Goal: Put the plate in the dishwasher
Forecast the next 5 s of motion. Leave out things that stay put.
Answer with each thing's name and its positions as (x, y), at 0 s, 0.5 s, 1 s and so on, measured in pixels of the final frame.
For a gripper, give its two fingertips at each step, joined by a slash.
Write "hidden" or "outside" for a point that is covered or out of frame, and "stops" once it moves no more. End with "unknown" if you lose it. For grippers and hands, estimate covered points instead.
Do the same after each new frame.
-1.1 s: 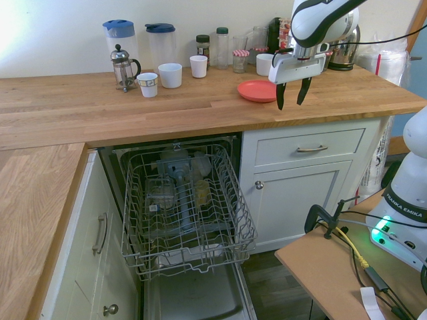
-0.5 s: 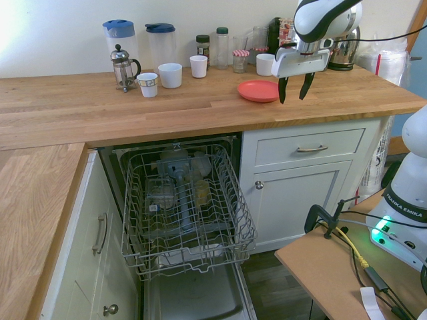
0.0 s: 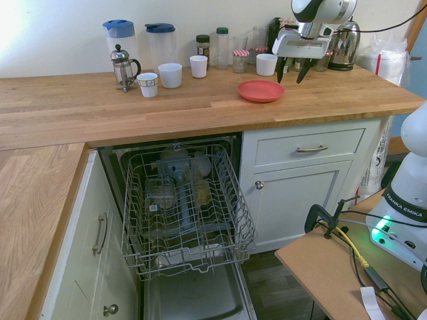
red plate: (261, 91) (261, 91) (261, 91) (261, 91) (261, 91) (257, 91) (254, 82) (251, 70) (238, 53) (208, 53) (187, 70)
robot gripper: (279, 83)/(298, 83) (272, 84)/(290, 86) (268, 88)/(285, 92) (268, 89)/(284, 94) (268, 90)/(283, 92) (270, 91)/(279, 91) (269, 80)/(275, 80) (267, 63)/(271, 62) (253, 40)/(255, 39) (218, 33)/(220, 32) (192, 47)/(194, 45)

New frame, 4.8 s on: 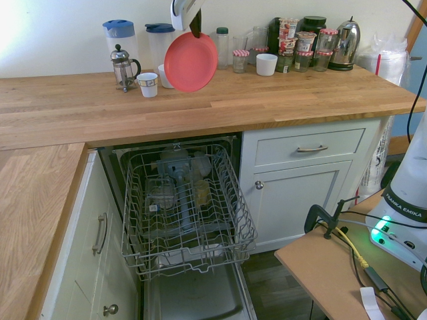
red plate: (191, 62) (181, 82) (172, 102) (163, 121) hidden hidden hidden hidden hidden hidden hidden
robot gripper: (197, 38)/(199, 36) (184, 60)/(186, 58) (171, 82)/(172, 79) (159, 104)/(160, 102) (157, 138)/(158, 136) (155, 172)/(156, 169) (157, 189)/(157, 186) (159, 196)/(160, 194) (159, 204)/(159, 201) (157, 210)/(158, 207) (156, 212)/(157, 209)

